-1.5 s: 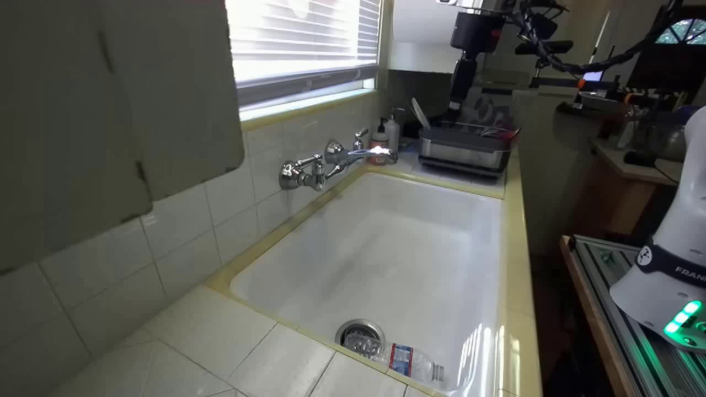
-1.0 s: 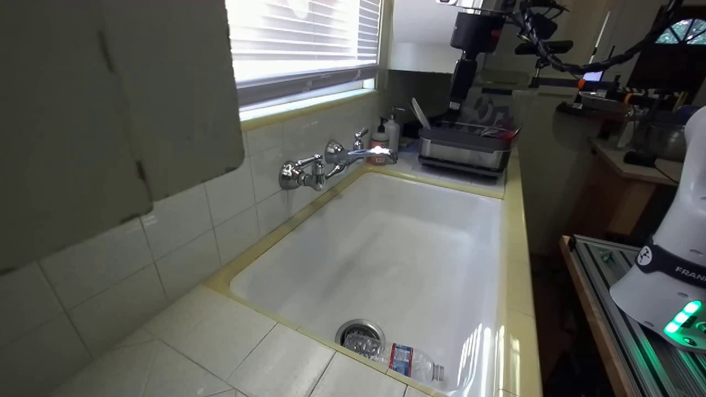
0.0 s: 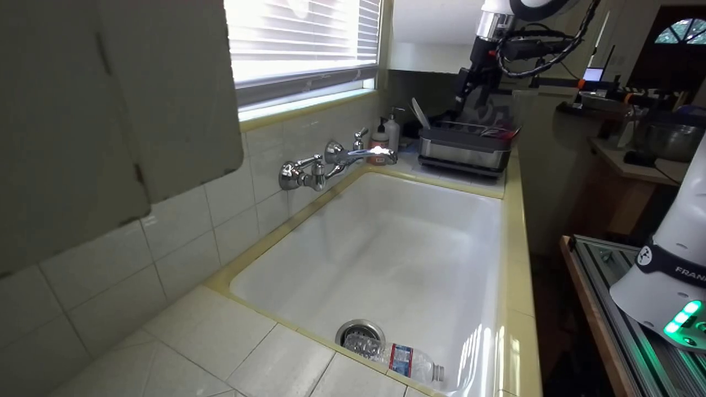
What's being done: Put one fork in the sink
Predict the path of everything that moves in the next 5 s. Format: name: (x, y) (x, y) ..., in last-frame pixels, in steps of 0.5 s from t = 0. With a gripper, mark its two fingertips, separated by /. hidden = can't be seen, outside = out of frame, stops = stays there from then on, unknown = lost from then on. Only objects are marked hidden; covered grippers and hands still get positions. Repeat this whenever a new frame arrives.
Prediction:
gripper: (480, 105)/(459, 111) (480, 105)/(460, 111) (487, 105)/(469, 113) (487, 109)/(474, 119) (485, 111)/(472, 121) (494, 113)/(486, 123) (493, 124)/(489, 133) stops

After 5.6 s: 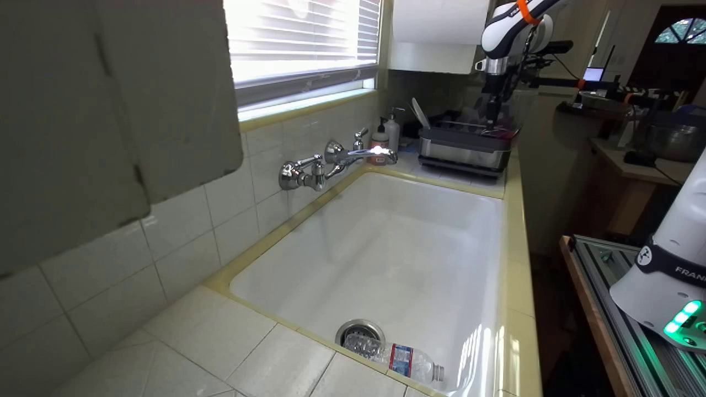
gripper: (494, 125)/(491, 130) (493, 126)/(492, 129) (490, 123)/(489, 125) (489, 110)/(488, 112) (488, 104)/(486, 106) (488, 100)/(484, 102) (497, 107)/(484, 109) (512, 119)/(493, 115) (512, 127)/(492, 118) (506, 123)/(487, 114) (504, 124)/(485, 116)

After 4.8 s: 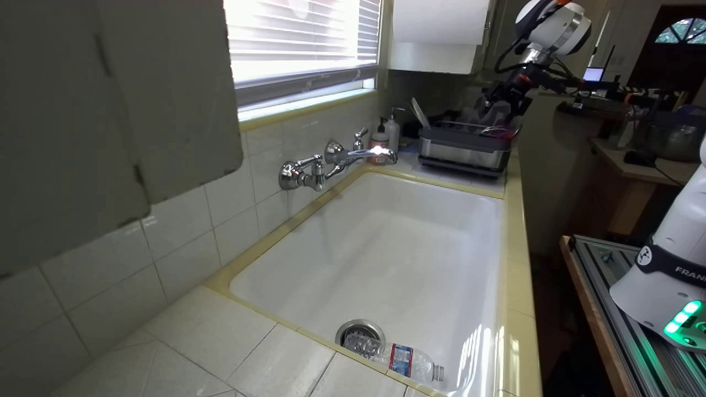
gripper: (505, 124)/(485, 115) (503, 127)/(483, 118) (500, 128)/(481, 119) (496, 126)/(477, 118) (491, 126)/(473, 118) (498, 125)/(480, 118) (499, 129)/(480, 123) (496, 129)/(477, 122) (489, 131)/(475, 126) stops

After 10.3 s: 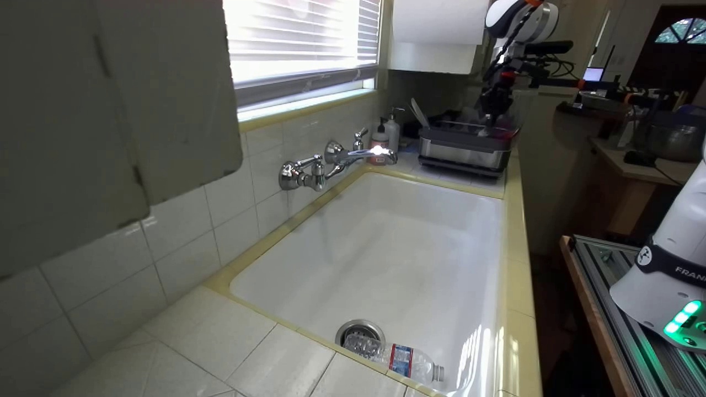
silver fork: (472, 142) (473, 140) (476, 133) (478, 125) (481, 118) (488, 115) (479, 129) (475, 137) stops
gripper: (492, 127)/(490, 127) (495, 124)/(493, 124) (496, 118)/(495, 118) (496, 109)/(495, 109) (498, 100)/(497, 99) (501, 96)/(500, 96) (503, 99)/(502, 99) (499, 117)/(497, 118) (500, 110)/(490, 110) (497, 115)/(478, 114) (495, 124)/(475, 122)

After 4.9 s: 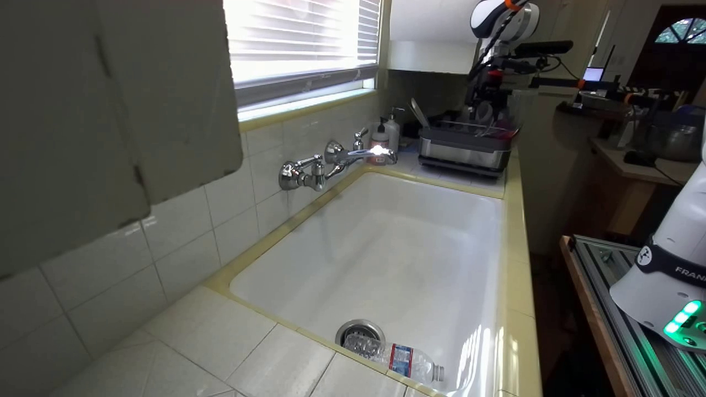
silver fork: (475, 138) (474, 139) (472, 138) (475, 134) (481, 127) (485, 114) (470, 97) (453, 110) (447, 147) (428, 172) (413, 198)
gripper: (495, 122)/(474, 120) (490, 128)/(478, 127) (487, 128)/(485, 128) (491, 120)/(490, 120) (502, 112)/(501, 112) (509, 96)/(509, 96) (496, 78)/(495, 78) (480, 88)/(480, 88) (470, 131)/(470, 131) (451, 159)/(451, 160) (436, 185)/(436, 185)

